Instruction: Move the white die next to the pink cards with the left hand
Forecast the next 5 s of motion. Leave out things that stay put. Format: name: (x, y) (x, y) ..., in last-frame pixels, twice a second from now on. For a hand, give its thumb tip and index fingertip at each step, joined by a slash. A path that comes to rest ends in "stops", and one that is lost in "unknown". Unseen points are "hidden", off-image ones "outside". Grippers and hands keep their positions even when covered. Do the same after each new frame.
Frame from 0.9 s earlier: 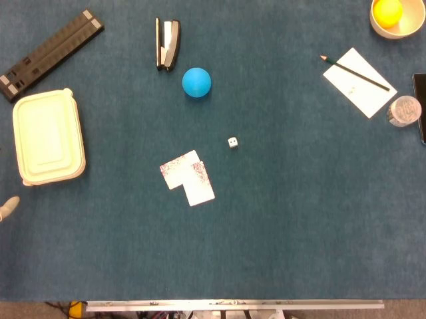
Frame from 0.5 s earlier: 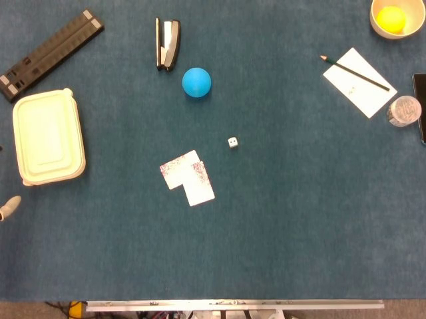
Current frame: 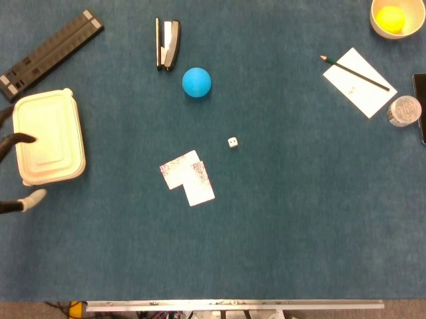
white die: (232, 142) (232, 142) (232, 142) (232, 142) (232, 142) (232, 142) (232, 142) (231, 143) (219, 141) (207, 143) (205, 143)
left robot hand: (45, 191)/(35, 140) (130, 188)/(123, 136) (179, 176)/(176, 141) (218, 172)/(213, 146) (244, 172)/(238, 144) (257, 169)/(249, 141) (258, 168)/(245, 143) (254, 167)/(239, 145) (242, 164)/(226, 143) (228, 162)/(213, 139) (230, 163)/(215, 140)

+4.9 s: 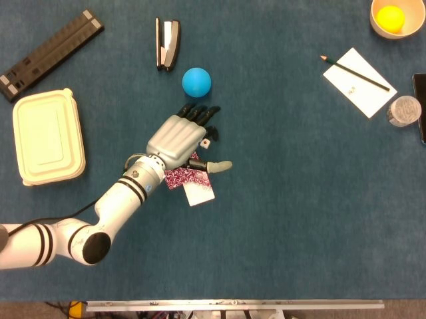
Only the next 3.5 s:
white die: (205, 143) (205, 143) (204, 144) (203, 148) (204, 154) stops
left robot hand: (231, 164)/(216, 140) (227, 161)/(212, 139) (223, 159)/(207, 139) (219, 164)/(203, 144) (215, 167)/(199, 142) (183, 155)/(166, 116) (99, 145)/(76, 87) (31, 168)/(0, 116)

